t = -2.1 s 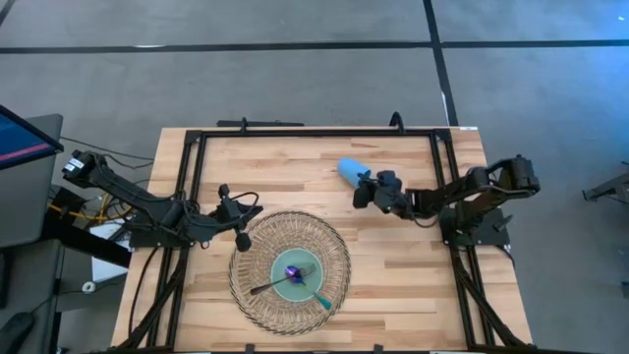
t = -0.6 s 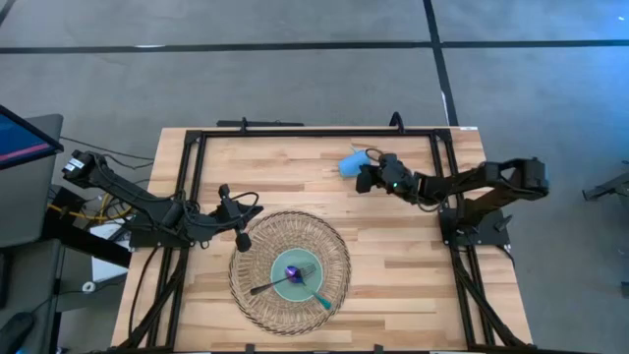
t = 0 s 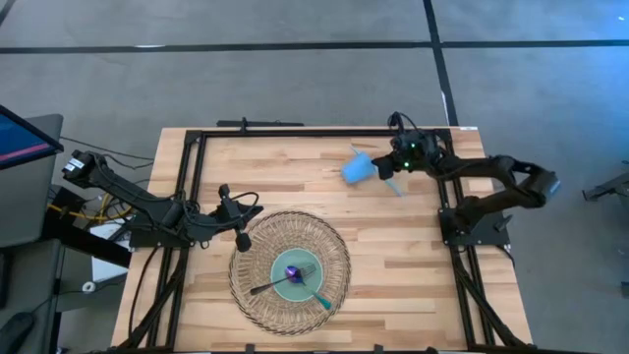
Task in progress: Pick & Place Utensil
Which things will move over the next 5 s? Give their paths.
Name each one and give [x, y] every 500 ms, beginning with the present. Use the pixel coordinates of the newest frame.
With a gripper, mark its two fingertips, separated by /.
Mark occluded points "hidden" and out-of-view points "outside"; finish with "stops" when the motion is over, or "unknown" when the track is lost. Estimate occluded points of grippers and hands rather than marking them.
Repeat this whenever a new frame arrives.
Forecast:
blue plastic cup: [359, 168] [348, 171] [336, 178] [331, 184] [330, 186] [331, 183] [334, 176] [332, 173] [330, 171] stops
robot's left gripper: [263, 207]/[264, 208] [263, 208]/[264, 208] [264, 207]/[264, 208] [277, 207]/[278, 208] [293, 193]/[293, 194] [312, 182]/[315, 187] [321, 178]/[323, 182] [324, 185]/[324, 186] [325, 187]/[326, 189] [311, 155]/[312, 156] [302, 150]/[302, 150]
robot's right gripper: [371, 161]/[373, 160] [361, 165]/[363, 164] [348, 187]/[350, 185] [341, 191]/[342, 188] [348, 194]/[350, 192] [347, 189]/[349, 188] [350, 176]/[352, 174] [347, 179]/[349, 178] [345, 184]/[347, 182] [340, 180]/[342, 179] [320, 186]/[321, 186]

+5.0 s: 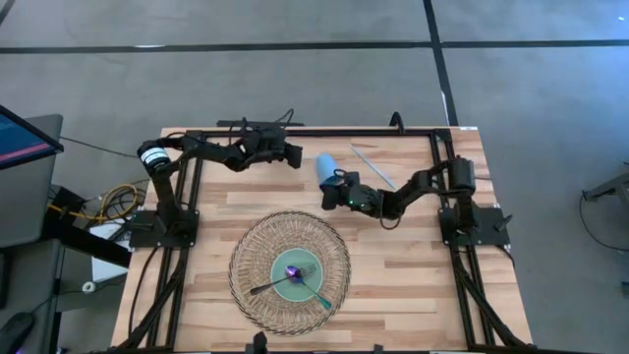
blue plastic cup: [327, 170] [330, 169] [333, 168] [335, 167] [334, 168] [332, 169] [331, 169] [328, 167] [327, 162] [325, 164] [335, 202]
robot's left gripper: [302, 150]/[302, 150] [308, 146]/[308, 146] [313, 153]/[313, 154] [311, 166]/[311, 166] [311, 166]/[311, 167] [311, 166]/[311, 167] [311, 166]/[311, 167] [311, 167]/[311, 168] [312, 172]/[312, 172] [312, 177]/[312, 177] [314, 207]/[314, 207]
robot's right gripper: [320, 186]/[321, 186] [319, 187]/[321, 187] [325, 188]/[327, 187] [335, 187]/[337, 185] [332, 183]/[335, 182] [328, 179]/[332, 176] [327, 190]/[336, 181] [317, 185]/[326, 176] [320, 167]/[329, 162] [322, 174]/[322, 174] [339, 216]/[339, 216]

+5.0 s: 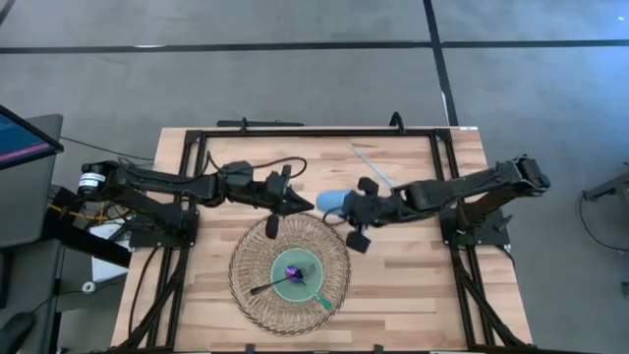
blue plastic cup: [335, 202] [332, 228] [328, 237] stops
robot's left gripper: [314, 207]/[314, 207] [289, 200]/[289, 200] [284, 208]/[284, 208] [283, 209]/[283, 209] [283, 209]/[283, 209] [285, 207]/[285, 208] [288, 205]/[288, 205] stops
robot's right gripper: [339, 216]/[339, 216] [334, 250]/[334, 249] [335, 253]/[335, 253] [330, 253]/[330, 246] [333, 248]/[333, 239] [357, 233]/[355, 224] [381, 207]/[385, 200] [394, 189]/[399, 185] [390, 189]/[395, 185] [392, 190]/[394, 188] [383, 197]/[383, 197]

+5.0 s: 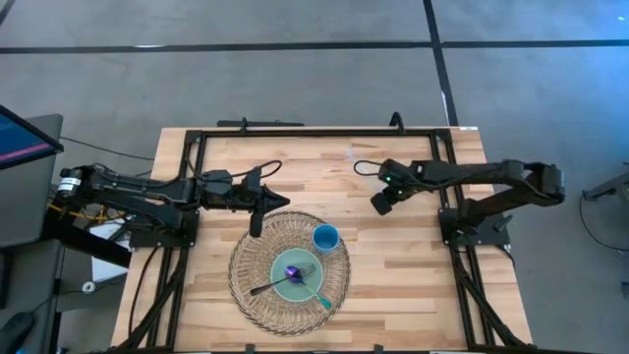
light blue straw: [374, 177] [339, 191] [327, 213] [327, 211] [327, 213] [327, 213] [327, 216] [327, 220] [327, 219] [320, 226] [321, 236]
robot's left gripper: [290, 201]/[290, 202] [302, 221]/[302, 221] [324, 202]/[324, 203] [319, 211]/[319, 217] [321, 207]/[320, 214] [321, 205]/[320, 211] [321, 210]/[321, 210] [320, 216]/[320, 216] [319, 218]/[319, 218] [315, 220]/[315, 220] [321, 234]/[321, 234]
robot's right gripper: [383, 197]/[383, 197] [360, 218]/[360, 218] [341, 231]/[341, 231] [341, 228]/[341, 228] [340, 232]/[341, 232] [341, 235]/[341, 235] [337, 236]/[337, 236] [336, 231]/[336, 231] [342, 230]/[343, 227] [347, 224]/[348, 220] [369, 210]/[368, 204]

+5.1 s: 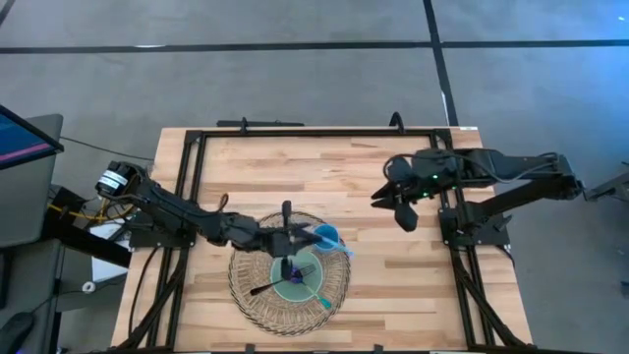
light blue straw: [321, 238] [327, 234] [332, 238] [336, 241] stops
robot's left gripper: [322, 239]/[322, 239] [335, 237]/[335, 237] [341, 241]/[341, 241] [340, 238]/[339, 242] [333, 225]/[332, 233] [279, 207]/[279, 213] [246, 206]/[246, 212] [245, 204]/[246, 209] [248, 217]/[248, 219] stops
robot's right gripper: [371, 206]/[371, 200] [361, 217]/[361, 211] [357, 218]/[358, 212] [361, 221]/[362, 215] [362, 222]/[363, 216] [363, 225]/[363, 219] [377, 212]/[377, 205] [400, 217]/[399, 210] [398, 221]/[397, 214] stops

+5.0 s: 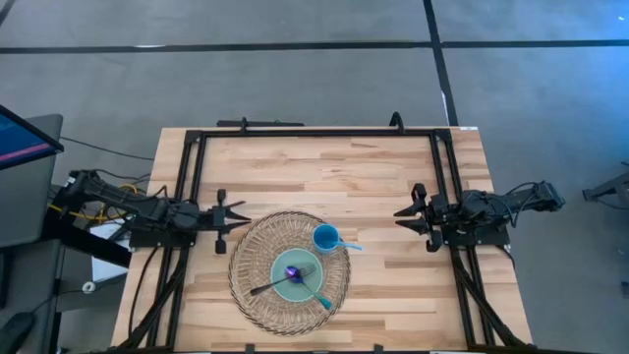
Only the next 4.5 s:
robot's left gripper: [251, 220]/[251, 222] [252, 223]/[252, 224] [252, 223]/[252, 225] [253, 223]/[253, 224] [254, 225]/[254, 227] [247, 233]/[246, 235] [248, 226]/[248, 227] stops

